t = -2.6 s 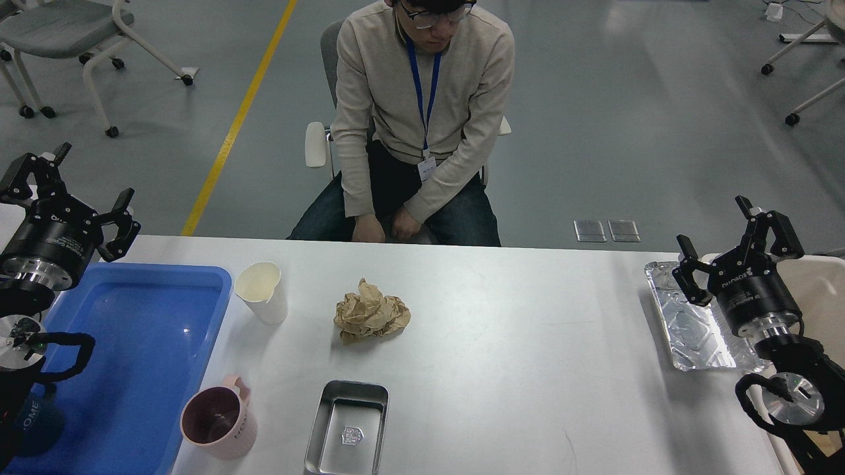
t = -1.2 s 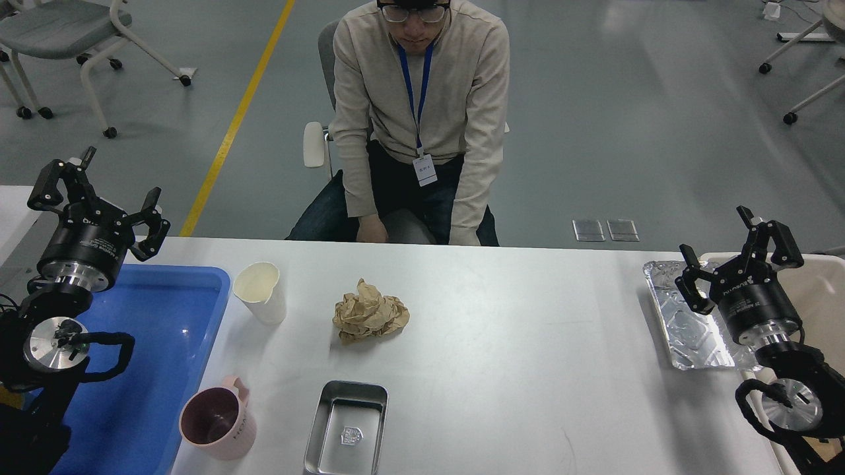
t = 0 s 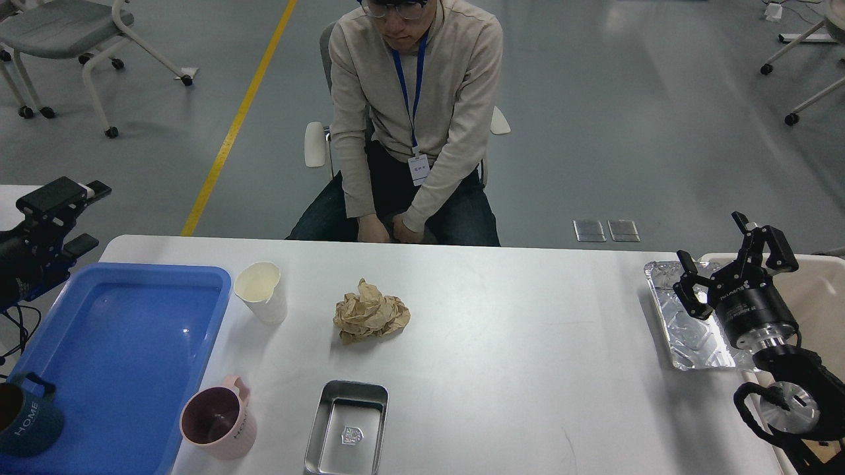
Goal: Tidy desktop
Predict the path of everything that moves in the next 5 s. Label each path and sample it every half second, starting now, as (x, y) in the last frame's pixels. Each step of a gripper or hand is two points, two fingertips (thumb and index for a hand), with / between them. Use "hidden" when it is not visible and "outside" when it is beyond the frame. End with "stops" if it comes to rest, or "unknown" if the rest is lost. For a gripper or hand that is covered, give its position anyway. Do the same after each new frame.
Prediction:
robot's left gripper: (98, 176)/(89, 225) (128, 248)/(96, 284) (134, 279)/(93, 307) (147, 265)/(106, 289) (151, 265)/(110, 287) (151, 328)/(107, 349) (182, 390)/(139, 402) (211, 405)/(170, 417) (204, 414)/(170, 423) (195, 430)/(190, 431) (212, 429)/(212, 429)
robot's right gripper: (731, 208)/(681, 243) (736, 211)/(686, 247) (730, 214)/(683, 251) (732, 215)/(686, 252) (733, 217)/(687, 254) (732, 217)/(686, 254) (724, 221)/(679, 258) stops

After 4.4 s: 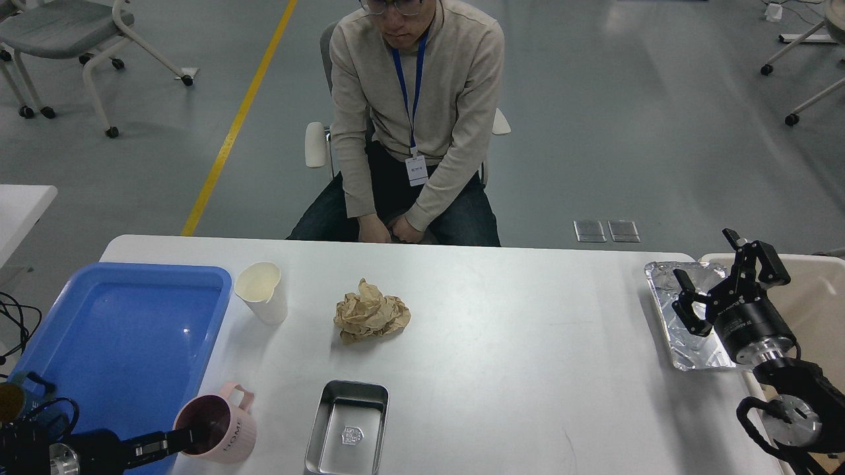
pink HOME mug: (216, 425) (233, 427) (192, 399) (89, 324) (79, 333) (97, 386) (90, 410) (107, 416) (118, 418) stops
robot's left gripper: (195, 431)/(186, 433) (215, 430)/(215, 430) (166, 395)/(166, 395) (60, 321)/(60, 321) (45, 332)/(45, 332) (66, 383)/(66, 383) (53, 409)/(53, 409) (77, 413)/(72, 414) (108, 410)/(62, 419) (115, 365)/(69, 379) (155, 277)/(113, 287)

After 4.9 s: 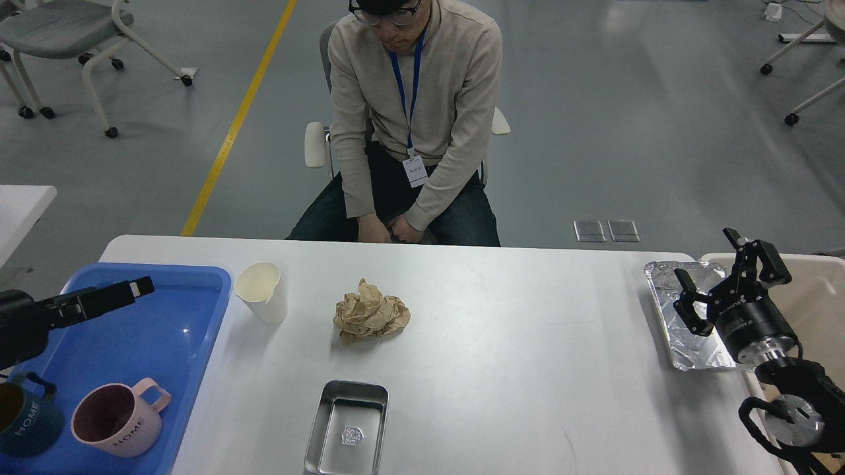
small stainless steel tray: (347, 429) (347, 429) (347, 429) (347, 429) (347, 429) (347, 429) (347, 429) (347, 429) (352, 422) (340, 398) (290, 357)
robot's left gripper: (149, 284)/(107, 296) (123, 273)/(77, 283) (128, 270)/(84, 280) (170, 281)/(131, 294) (243, 314)/(207, 327) (299, 348)/(265, 361) (323, 390)/(287, 400) (335, 411)/(309, 418) (325, 425)/(325, 426) (323, 417)/(323, 417) (280, 367)/(280, 367)

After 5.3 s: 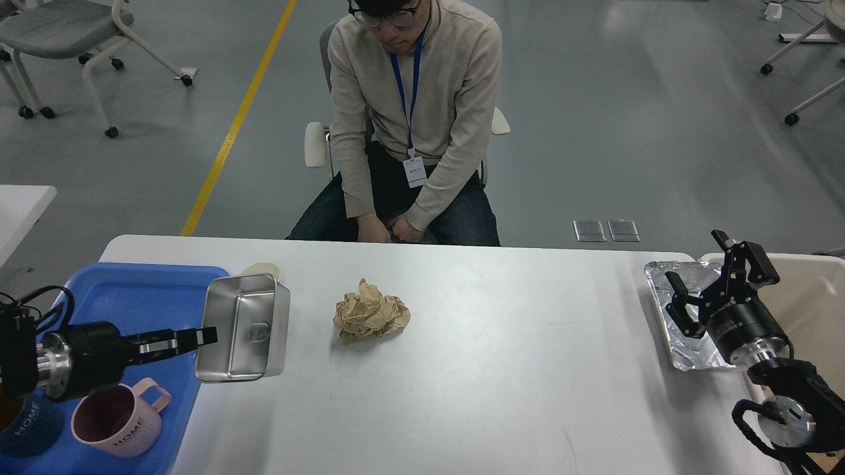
small stainless steel tray: (243, 327) (184, 305) (142, 296) (136, 304) (133, 307) (135, 313) (146, 326) stops
hand on the left: (391, 239)/(383, 249) (391, 239)/(383, 249) (390, 239)/(382, 249) (391, 237)/(383, 248) (391, 237)/(383, 248) (391, 237)/(383, 248) (393, 237)/(385, 246) (401, 226)/(396, 239) (403, 209)/(401, 235) (398, 220)/(394, 239) (396, 227)/(390, 241)
hand on the right: (392, 230)/(400, 241) (392, 189)/(395, 200) (385, 42)/(374, 49) (394, 2)/(384, 5) (389, 4)/(379, 6) (386, 28)/(376, 32) (379, 154)/(378, 168) (393, 216)/(398, 231) (392, 214)/(391, 231) (394, 224)/(391, 238) (395, 231)/(391, 241)
robot's left gripper: (222, 333)/(222, 333) (160, 309)/(159, 310) (105, 304)/(104, 304) (106, 315)/(106, 315) (95, 329)/(95, 329) (113, 325)/(107, 329) (129, 309)/(87, 336) (68, 183)/(68, 232) (15, 53)/(55, 111) (84, 110)/(133, 156) (67, 147)/(131, 181)
robot's right gripper: (714, 226)/(672, 264) (707, 226)/(666, 264) (707, 227)/(666, 265) (697, 228)/(657, 266) (696, 232)/(656, 270) (697, 233)/(657, 271) (695, 233)/(656, 271) (696, 233)/(656, 271) (695, 232)/(655, 270) (692, 203)/(660, 247) (636, 231)/(644, 268)

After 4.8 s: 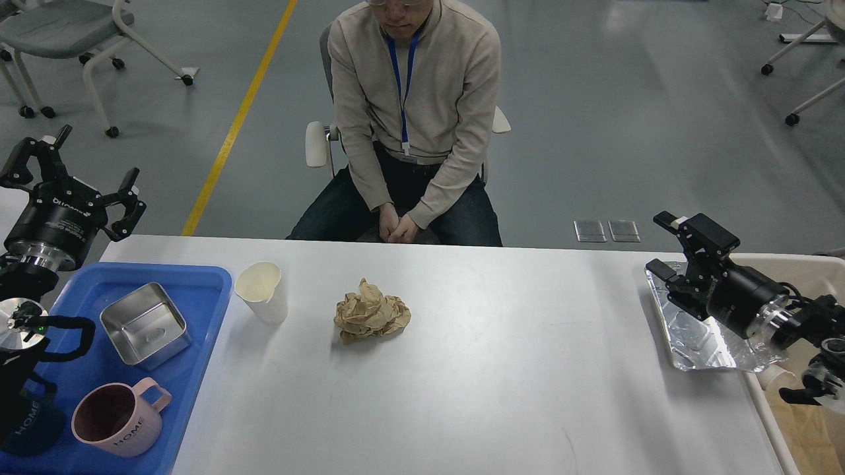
aluminium foil tray: (698, 315) (698, 315) (698, 315) (698, 315) (698, 315) (698, 315) (698, 315) (698, 315) (698, 315) (693, 310) (671, 306)
robot's left gripper: (74, 129)/(135, 167) (82, 186)/(143, 214) (100, 216)/(157, 242) (114, 223)/(171, 249) (132, 221)/(187, 246) (149, 232)/(201, 258) (162, 233)/(212, 262) (162, 234)/(212, 263) (161, 235)/(212, 264) stops
robot's right gripper: (653, 211)/(647, 254) (680, 257)/(705, 288) (730, 281)/(777, 291) (769, 324)/(826, 318) (778, 344)/(836, 345) (753, 328)/(789, 366) (715, 337)/(728, 386) (717, 343)/(727, 391) (707, 331)/(717, 378) (703, 345)/(705, 353) (691, 355)/(691, 355)

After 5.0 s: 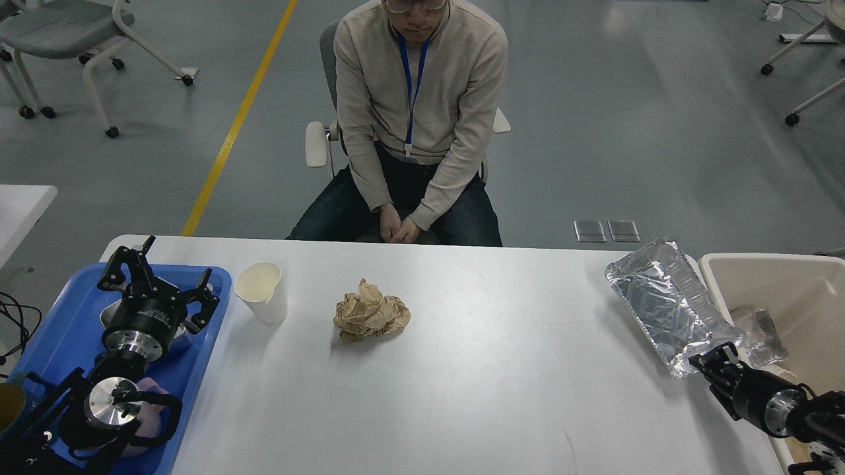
aluminium foil tray: (672, 306) (659, 310) (665, 303) (696, 296) (641, 299) (560, 314) (524, 316) (491, 317) (481, 327) stops
hand on the left: (399, 227)/(392, 243) (399, 227)/(392, 243) (399, 227)/(392, 243) (399, 227)/(392, 243) (399, 227)/(392, 243) (399, 227)/(392, 243) (399, 227)/(392, 243) (399, 227)/(392, 243) (395, 226)/(389, 242) (395, 217)/(389, 235) (393, 206)/(388, 223)
hand on the right: (397, 231)/(393, 243) (397, 231)/(393, 243) (397, 231)/(393, 243) (397, 231)/(393, 243) (397, 231)/(393, 243) (397, 231)/(393, 243) (397, 231)/(393, 243) (397, 231)/(393, 243) (395, 230)/(390, 242) (396, 220)/(391, 235) (395, 208)/(391, 223)
robot's left gripper: (157, 239)/(207, 269) (158, 240)/(208, 269) (158, 239)/(208, 269) (160, 236)/(211, 265) (161, 231)/(212, 261) (143, 222)/(194, 254) (128, 209)/(180, 243) (127, 214)/(176, 250) (161, 226)/(200, 269) (121, 226)/(142, 278) (51, 235)/(45, 287)
robot's right gripper: (692, 355)/(692, 355) (685, 356)/(685, 356) (708, 338)/(708, 338) (751, 320)/(751, 320) (706, 306)/(706, 306) (620, 304)/(620, 304) (565, 326)/(565, 326) (542, 330)/(542, 330) (532, 336)/(532, 336) stops

